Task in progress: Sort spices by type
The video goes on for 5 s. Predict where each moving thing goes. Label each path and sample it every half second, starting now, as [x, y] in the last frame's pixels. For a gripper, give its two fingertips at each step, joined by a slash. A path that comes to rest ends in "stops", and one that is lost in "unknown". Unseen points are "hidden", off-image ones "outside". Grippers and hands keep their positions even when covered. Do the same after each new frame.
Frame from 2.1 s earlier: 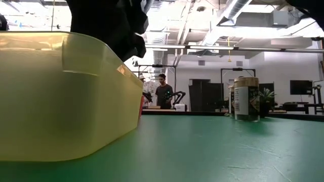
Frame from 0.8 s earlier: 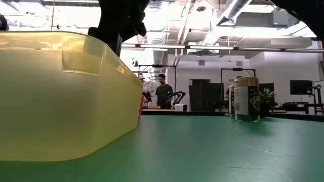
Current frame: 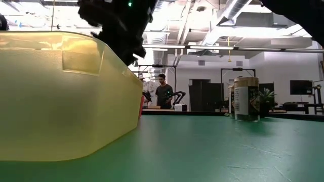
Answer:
robot's right gripper: [100, 82]/[108, 83] [106, 83]/[123, 89] [178, 35]/[189, 46] outside outside outside outside outside outside outside outside

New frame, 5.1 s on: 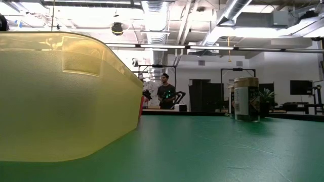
dark spice bottle: hidden hidden hidden [294, 36] [174, 22] [137, 14] [106, 7] [104, 6] [107, 8] [107, 8] [92, 15]
robot's left gripper: outside outside outside outside outside [69, 1]/outside outside [104, 27]/[96, 5] [114, 24]/[110, 5] [113, 16]/[109, 4] [98, 16]/[95, 7]
robot's right gripper: outside outside outside [287, 36]/[291, 41] [175, 12]/[179, 24] outside/[142, 6] outside/[112, 6] outside/[112, 2] outside/[118, 3] outside outside

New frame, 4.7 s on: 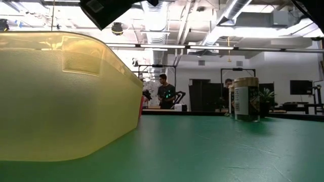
dark spice bottle: [106, 8] [82, 19] [68, 50] hidden hidden hidden hidden hidden hidden hidden hidden
robot's left gripper: [111, 14]/[108, 5] [86, 31]/[84, 23] [83, 59]/[82, 53] [84, 67]/[82, 62] [83, 83]/[80, 80] [84, 92]/[81, 89] [83, 73]/[78, 67] [85, 35]/[82, 20] [96, 2]/outside [98, 4]/outside [97, 4]/outside
robot's right gripper: outside/[120, 4] outside outside outside outside outside outside/[155, 2] outside/[196, 3] outside outside outside

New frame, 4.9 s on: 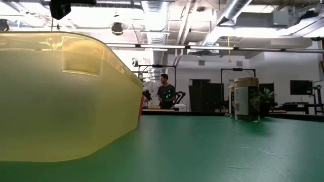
gold-lidded spice jar with white and black label: hidden hidden hidden hidden hidden hidden hidden hidden [56, 15] [56, 30] [61, 50]
robot's left gripper: [97, 4]/outside [94, 1]/outside [88, 5]/outside [83, 14]/outside [81, 13]/outside [77, 10]/outside [75, 7]/outside [66, 17]/outside [63, 21]/[62, 5] [66, 22]/[65, 6] [67, 22]/[67, 5]
robot's right gripper: outside outside outside outside outside outside outside/[242, 20] outside outside/[107, 21] outside/[92, 20] [58, 22]/[89, 57]

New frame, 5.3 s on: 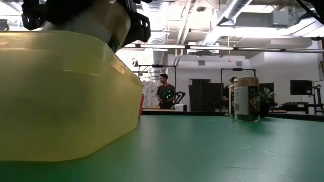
gold-lidded spice jar with white and black label: [68, 63] [64, 72] stops
gold-lidded spice jar with white and black label: [247, 99] [247, 99] [247, 99] [247, 99] [247, 99] [247, 99] [247, 99] [247, 99] [236, 83] [193, 47] [131, 30]
robot's left gripper: [67, 22]/[66, 5] [66, 22]/[65, 6] [64, 22]/[63, 5] [61, 20]/[59, 3] [61, 21]/[61, 3] [64, 22]/[64, 5] [62, 25]/[64, 8] [62, 25]/[64, 8] [62, 25]/[64, 8] stops
robot's right gripper: [60, 22]/[93, 61] outside/[91, 45] [180, 43]/[183, 57] [198, 45]/[200, 49] [236, 46]/[245, 52] [243, 70]/[253, 72] [236, 77]/[246, 82] [242, 96]/[250, 96] [239, 89]/[246, 92] [193, 33]/[200, 52] [121, 1]/[138, 32]

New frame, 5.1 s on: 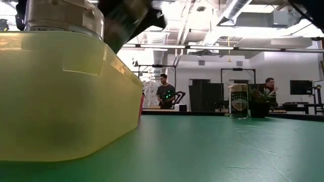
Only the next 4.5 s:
gold-lidded spice jar with white and black label: [118, 28] [96, 51] [118, 62] [129, 72] [127, 83] stops
robot's left gripper: [61, 24]/[61, 7] [61, 24]/[61, 7] [60, 23]/[59, 6] [60, 23]/[60, 6] [60, 23]/[60, 6] [60, 23]/[60, 6] [58, 22]/[58, 4] [76, 28]/[79, 16] [79, 34]/[83, 23] [79, 34]/[82, 24]
robot's right gripper: [106, 10]/[126, 40] [79, 26]/[103, 53] [127, 59]/[139, 75] [127, 59]/[138, 75] [131, 55]/[144, 74] [179, 48]/[180, 54] [207, 60]/[217, 62] [225, 73]/[238, 74] [226, 87]/[237, 87] [231, 102]/[241, 102]

